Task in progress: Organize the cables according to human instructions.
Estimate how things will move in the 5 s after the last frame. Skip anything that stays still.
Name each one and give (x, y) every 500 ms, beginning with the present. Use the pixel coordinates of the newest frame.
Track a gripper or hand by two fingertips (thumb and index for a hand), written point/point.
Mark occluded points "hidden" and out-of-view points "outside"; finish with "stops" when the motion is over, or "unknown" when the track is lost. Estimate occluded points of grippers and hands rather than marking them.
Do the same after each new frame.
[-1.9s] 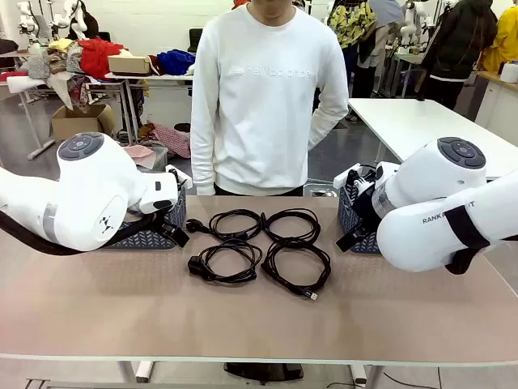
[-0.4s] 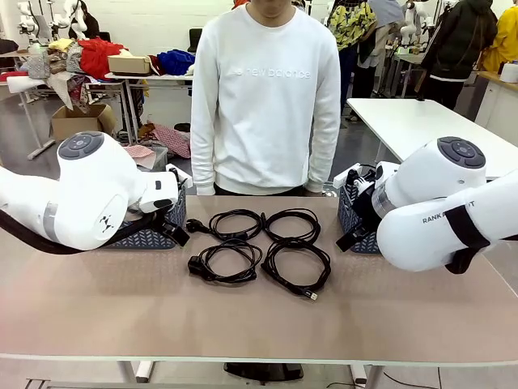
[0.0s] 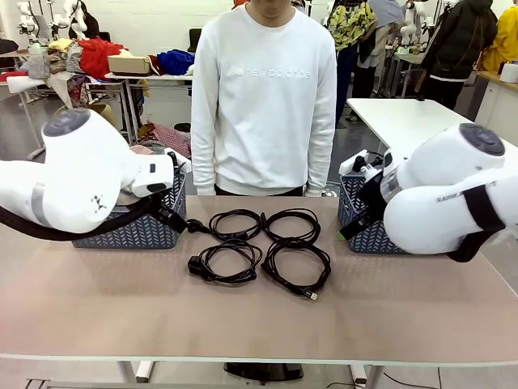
hand on the left: (213, 212)/(208, 224) (213, 212)/(208, 224) (213, 212)/(208, 224) (212, 212)/(207, 224) (212, 212)/(207, 224) (201, 203)/(195, 215) (174, 179)/(166, 193) (160, 165)/(150, 181) (163, 167)/(153, 185) stops
hand on the right: (304, 212)/(308, 224) (304, 213)/(308, 224) (303, 213)/(307, 224) (303, 213)/(307, 224) (303, 213)/(307, 224) (305, 213)/(309, 224) (309, 212)/(313, 223) (313, 212)/(317, 223) (317, 212)/(321, 224) (314, 212)/(318, 224) (310, 212)/(314, 224)
robot's left gripper: (183, 232)/(159, 215) (163, 220)/(145, 202) (139, 210)/(126, 194) (132, 203)/(119, 189) (133, 204)/(120, 190) (134, 204)/(120, 189) (134, 204)/(120, 189) (134, 204)/(120, 189) (134, 204)/(120, 189) (134, 205)/(120, 189) (173, 216)/(163, 195)
robot's right gripper: (365, 219)/(341, 236) (379, 197)/(360, 215) (401, 187)/(388, 205) (403, 190)/(391, 207) stops

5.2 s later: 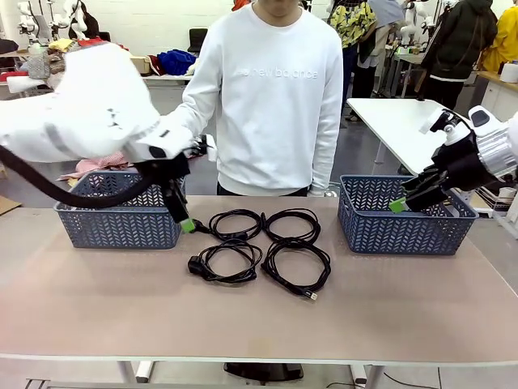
robot's left gripper: (189, 227)/(183, 204) (205, 249)/(206, 224) (206, 252)/(208, 226) (207, 255)/(210, 229) (214, 273)/(219, 247) (216, 285)/(222, 259) (217, 289)/(223, 264) (218, 293)/(224, 268) (219, 288)/(223, 274) (220, 285)/(221, 279) (221, 279)/(223, 275)

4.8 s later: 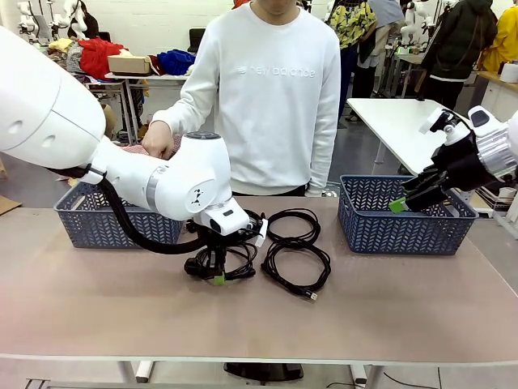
coiled black power cable: (222, 260) (222, 256) (220, 220) (205, 199) (190, 177) (188, 173) (173, 174) (143, 176) (127, 180) (132, 186) (133, 207)
hand on the left: (160, 162)/(151, 180) (160, 162)/(151, 180) (172, 165)/(164, 180) (191, 186)/(185, 199) (210, 206)/(205, 217) (213, 210)/(209, 221) stops
robot's left gripper: (222, 281)/(223, 278) (222, 274)/(223, 269) (222, 234)/(223, 230) (202, 195)/(202, 190) (190, 186)/(190, 182) (192, 188)/(193, 184) (173, 184)/(173, 180) (136, 182)/(137, 178) (128, 192)/(129, 188) (135, 196)/(135, 193) (135, 202)/(136, 194)

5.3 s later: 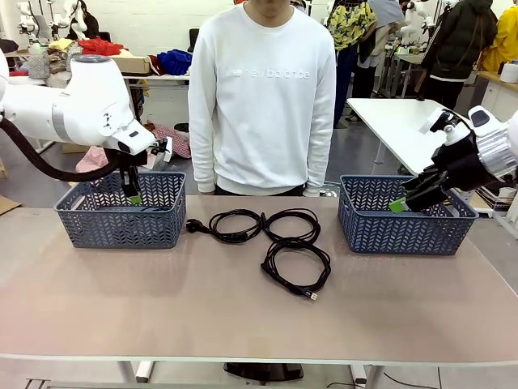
hand on the right: (303, 212)/(308, 224) (304, 212)/(308, 224) (304, 212)/(308, 224) (304, 212)/(308, 224) (303, 212)/(308, 224) (303, 212)/(308, 224) (303, 212)/(308, 224) (303, 212)/(307, 224) (305, 206)/(312, 217) (340, 160)/(360, 168) (354, 152)/(378, 161)
robot's left gripper: (136, 203)/(137, 188) (135, 204)/(136, 183) (136, 203)/(136, 182) (137, 203)/(138, 182) (147, 200)/(145, 180) (180, 211)/(177, 190) (187, 234)/(185, 211) (185, 242)/(184, 217) stops

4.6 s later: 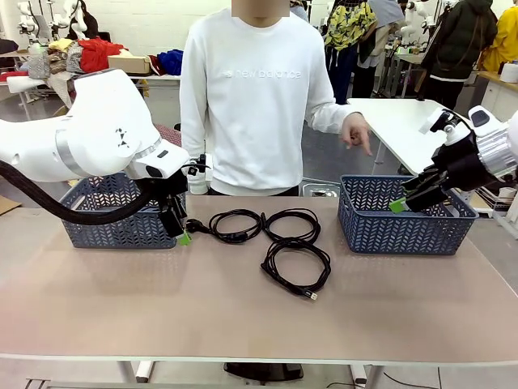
hand on the right: (349, 148)/(372, 156) (356, 153)/(379, 162) (357, 154)/(380, 164) (360, 154)/(384, 164) (360, 154)/(383, 165) (361, 156)/(384, 165) stops
robot's right gripper: (404, 190)/(392, 207) (404, 190)/(392, 207) (404, 190)/(392, 207) (388, 194)/(377, 214) (349, 211)/(336, 232) (329, 231)/(316, 253) (329, 233)/(315, 255) (322, 238)/(309, 260) (298, 255)/(286, 277) (295, 266)/(283, 288) (291, 270)/(279, 293)

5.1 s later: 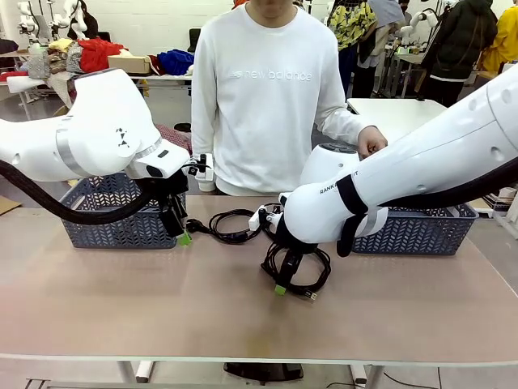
coiled black USB cable: (296, 267) (296, 267) (294, 267) (292, 266) (291, 265) (306, 231) (332, 213) (358, 194) (384, 176) (383, 176) (384, 182)
robot's right gripper: (291, 271)/(279, 294) (289, 276)/(279, 296) (286, 283)/(280, 293) (283, 287)/(282, 288) (286, 285)/(284, 288) (307, 253)/(306, 256) (345, 215)/(345, 219) (384, 191)/(384, 194) (388, 189)/(389, 192) (386, 190)/(387, 192) (389, 196)/(390, 198)

